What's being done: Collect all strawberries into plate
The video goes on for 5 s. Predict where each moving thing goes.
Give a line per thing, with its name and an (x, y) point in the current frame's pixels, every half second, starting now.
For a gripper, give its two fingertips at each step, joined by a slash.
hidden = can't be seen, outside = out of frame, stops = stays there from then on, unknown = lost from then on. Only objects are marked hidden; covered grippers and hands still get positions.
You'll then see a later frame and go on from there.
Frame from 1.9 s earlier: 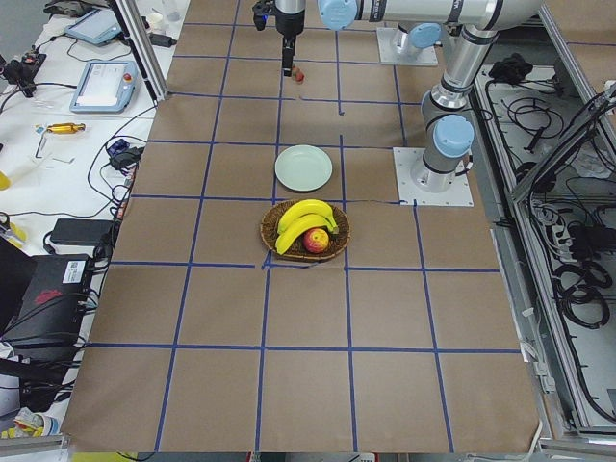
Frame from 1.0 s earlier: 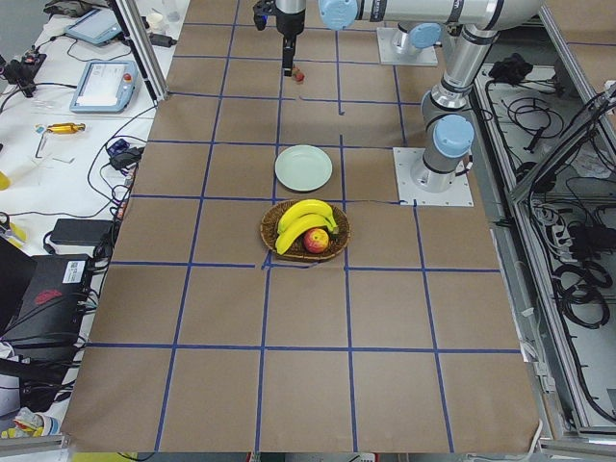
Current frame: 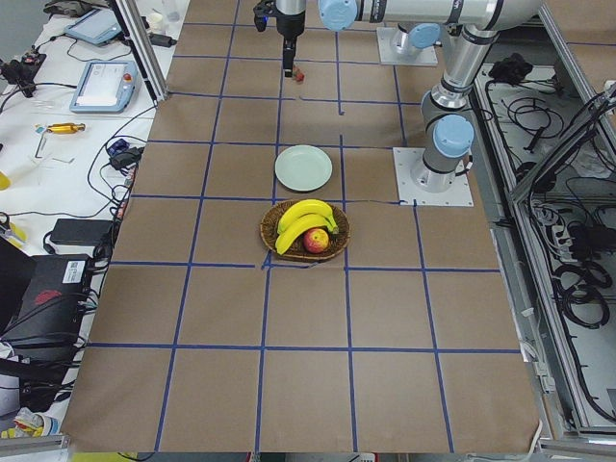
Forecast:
red strawberry: (295, 70) (295, 70) (295, 70) (295, 70) hidden hidden hidden (306, 101) (311, 113) stops
robot's right gripper: (287, 1)/outside (283, 40)/(289, 28) (284, 60)/(297, 52) (283, 68)/(298, 61) (286, 72)/(298, 66) (279, 63)/(285, 61) (287, 78)/(291, 74) (311, 111)/(313, 106) (308, 106)/(313, 95) (293, 69)/(302, 56) (292, 73)/(307, 64)

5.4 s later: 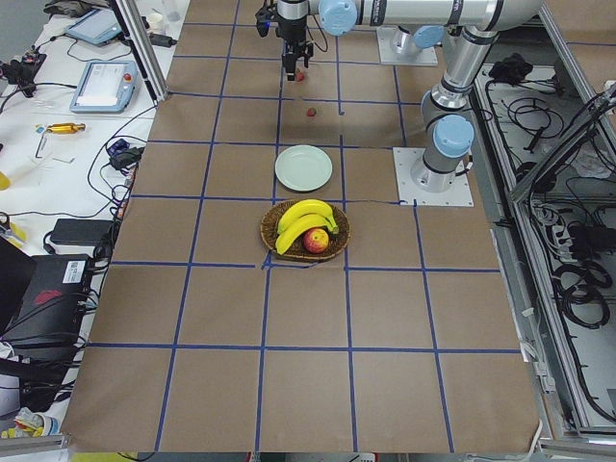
red strawberry: (297, 72) hidden hidden hidden (297, 101) (297, 102) (297, 102) (297, 102) (297, 102) (297, 102) hidden
red strawberry: (299, 77) (299, 77) (299, 77) hidden hidden hidden (299, 77) (299, 77) hidden hidden (295, 119)
robot's right gripper: (292, 76)/(307, 68) (290, 72)/(297, 69) (284, 69)/(290, 66) (296, 103)/(300, 99) (293, 101)/(302, 93) (292, 77)/(304, 65) (298, 79)/(310, 68) (299, 81)/(306, 75) (289, 78)/(294, 74) (292, 100)/(296, 97) (294, 122)/(299, 117)

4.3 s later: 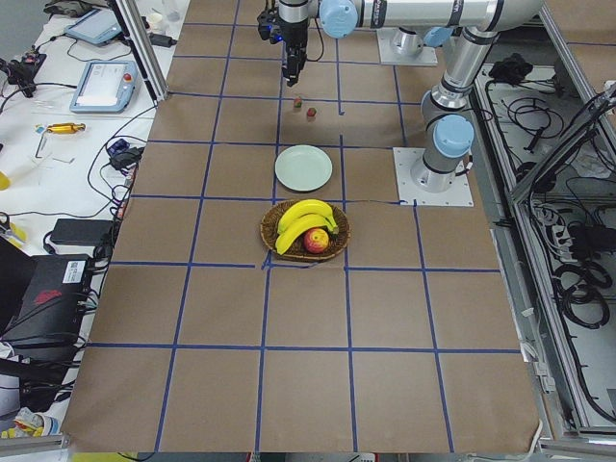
robot's left gripper: (293, 84)/(295, 64) (294, 83)/(295, 64) (294, 83)/(295, 63) (293, 82)/(295, 63) (294, 83)/(295, 64) (294, 85)/(296, 66) (295, 101)/(296, 82) (296, 117)/(298, 101) (292, 124)/(292, 109) (295, 129)/(295, 116) (294, 129)/(294, 123)
robot's right gripper: (290, 87)/(295, 84) (293, 117)/(298, 113) (294, 118)/(301, 110) (294, 63)/(300, 51) (297, 10)/outside outside stops

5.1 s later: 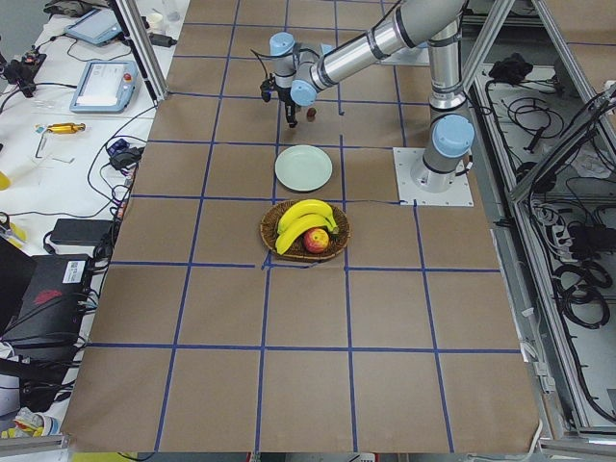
red strawberry: (311, 113) hidden hidden hidden hidden (310, 112) (307, 116) (305, 142) (305, 151) (306, 156) (307, 160)
red strawberry: (295, 122) (301, 140) (308, 159) (312, 168) stops
robot's left gripper: (292, 128)/(293, 123) (297, 142)/(298, 137) (311, 160)/(312, 153) (307, 136)/(306, 120) (310, 118)/(308, 103) (311, 120)/(309, 110) (303, 119)/(302, 114) (301, 147)/(301, 142) (310, 156)/(310, 145) (297, 118)/(291, 102) (299, 109)/(292, 95)

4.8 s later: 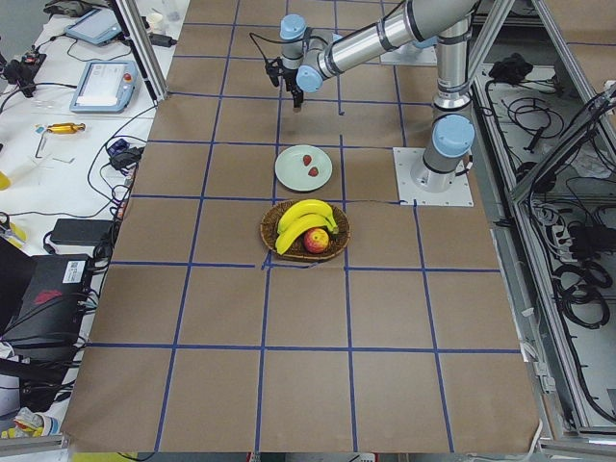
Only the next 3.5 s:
red strawberry: (297, 102) (296, 103) (294, 104) (295, 117) (298, 142) (299, 160) (300, 163) (300, 166)
robot's left gripper: (297, 108)/(289, 93) (301, 111)/(295, 99) (298, 107)/(296, 101) (290, 121)/(288, 115) (297, 152)/(296, 146) (301, 161)/(300, 150) (295, 115)/(296, 97) (292, 74)/(295, 54)

